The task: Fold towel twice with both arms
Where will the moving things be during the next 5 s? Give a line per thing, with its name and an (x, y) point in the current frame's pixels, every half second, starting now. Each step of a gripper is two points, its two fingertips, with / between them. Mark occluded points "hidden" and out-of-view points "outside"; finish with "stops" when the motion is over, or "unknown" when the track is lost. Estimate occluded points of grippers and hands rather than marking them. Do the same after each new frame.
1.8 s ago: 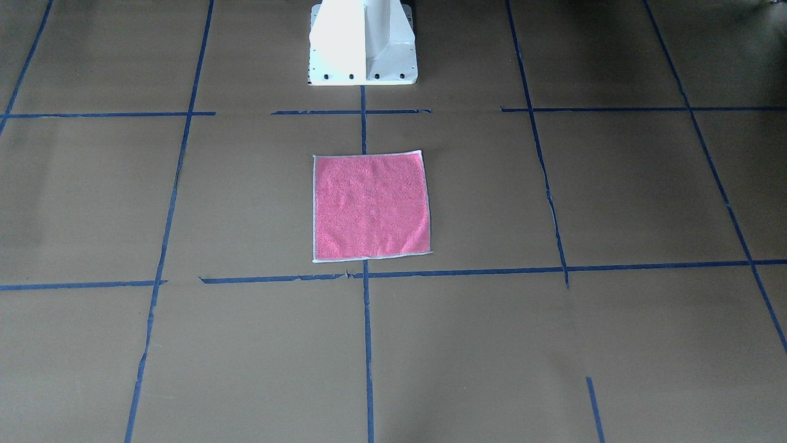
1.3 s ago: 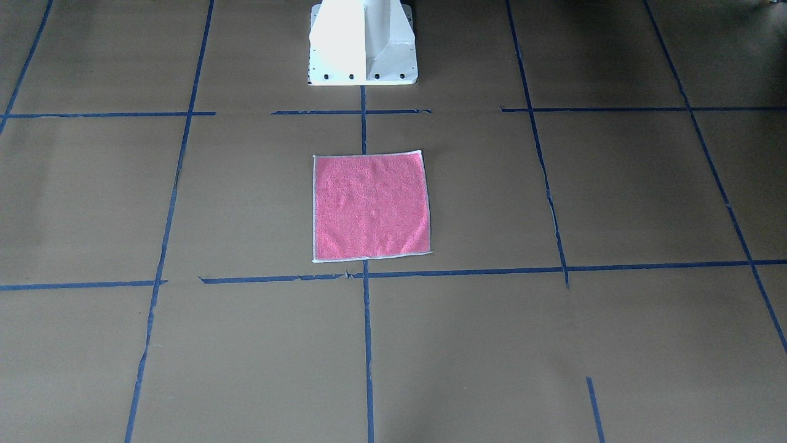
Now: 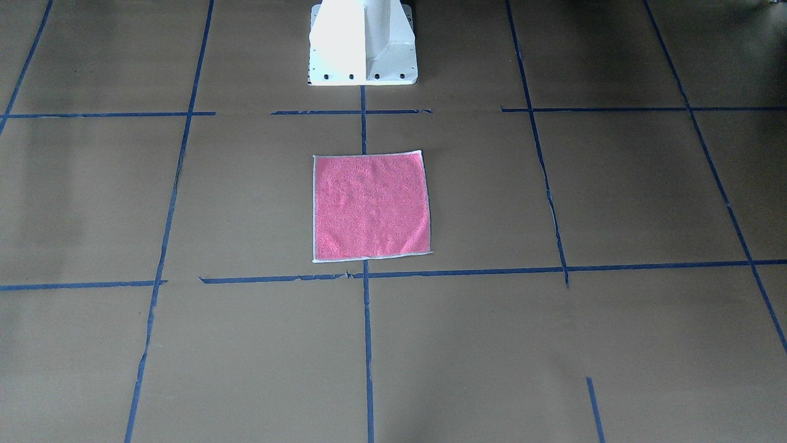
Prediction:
robot's left gripper: outside outside/(773, 140) (781, 152)/(739, 141) (690, 148)/(651, 143) (574, 154)/(534, 161) (529, 150)/(491, 159) (509, 148)/(472, 157) (505, 148)/(467, 156) (479, 139)/(442, 149) (445, 128)/(412, 138) (431, 140)/(402, 150)
robot's right gripper: outside (88, 164)/(45, 175) (234, 162)/(192, 166) (308, 152)/(269, 151) (334, 159)/(299, 153) (334, 163)/(303, 157) (334, 163)/(306, 156) (322, 160)/(322, 160) (322, 156)/(321, 156) stops

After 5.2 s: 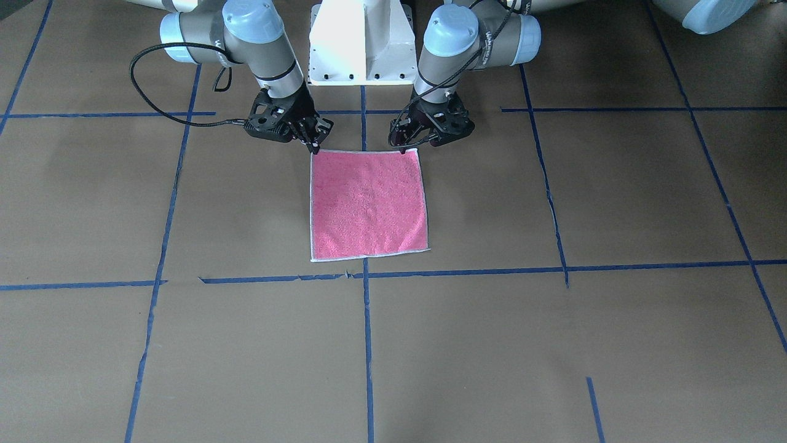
pink and gray towel: (368, 204) (367, 204) (367, 203) (363, 198) (357, 191) (353, 189) (352, 197) (351, 205) (350, 211) stops
robot's left gripper: (429, 142)/(401, 151) (421, 146)/(404, 152) (422, 149)/(406, 154) (412, 151)/(412, 151) (401, 146)/(401, 146) (396, 135)/(396, 135) (397, 150)/(396, 150) (399, 191)/(399, 191) (410, 214)/(410, 214) (412, 221)/(411, 221) (406, 224)/(403, 225)
robot's right gripper: (317, 153)/(317, 153) (317, 152)/(317, 152) (317, 152)/(317, 152) (317, 152)/(316, 152) (317, 144)/(316, 144) (311, 127)/(311, 127) (301, 150)/(300, 150) (302, 191)/(302, 190) (296, 211)/(296, 211) (293, 216)/(293, 216) (298, 219)/(286, 216)

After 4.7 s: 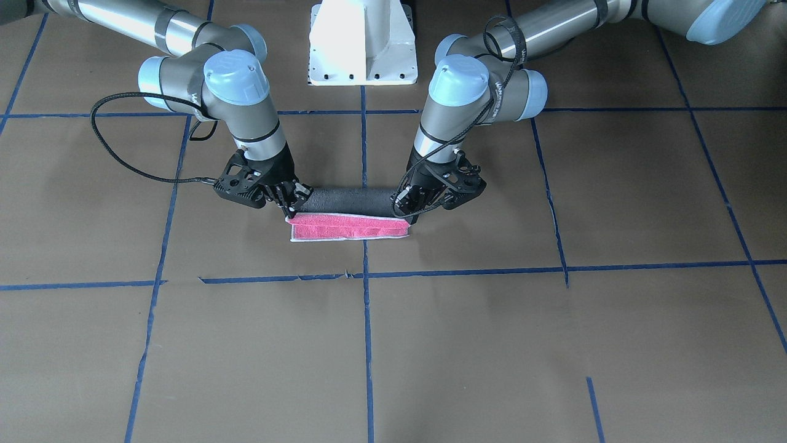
pink and gray towel: (350, 214) (350, 215) (350, 216) (349, 217) (349, 217) (350, 217) (350, 218) (360, 221) (367, 223) (357, 220) (346, 216)
robot's left gripper: (409, 222)/(409, 222) (412, 220)/(397, 227) (417, 199)/(395, 209) (412, 182)/(391, 193) (413, 185)/(393, 196) (413, 190)/(397, 199) (405, 197)/(405, 197) (417, 205)/(417, 205) (425, 221)/(425, 221) (376, 205)/(376, 205) (341, 192)/(341, 192)
robot's right gripper: (292, 217)/(292, 217) (304, 221)/(284, 215) (309, 217)/(284, 209) (304, 207)/(278, 199) (303, 206)/(276, 198) (301, 204)/(274, 196) (294, 201)/(268, 193) (287, 199)/(261, 191) (265, 199)/(239, 190) (245, 199)/(220, 189) (242, 199)/(216, 189)

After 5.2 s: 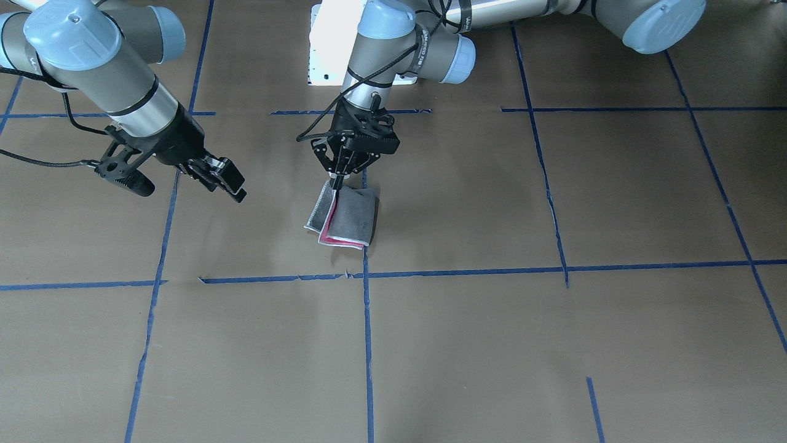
robot's left gripper: (334, 188)/(333, 188) (334, 183)/(321, 182) (346, 175)/(306, 170) (415, 185)/(373, 179) (530, 199)/(489, 191) (674, 192)/(632, 178) outside/(762, 154) outside outside outside outside
robot's right gripper: (241, 199)/(216, 189) (241, 199)/(215, 189) (234, 202)/(206, 191) (157, 211)/(120, 198) (54, 208)/(8, 204) outside outside outside outside outside outside

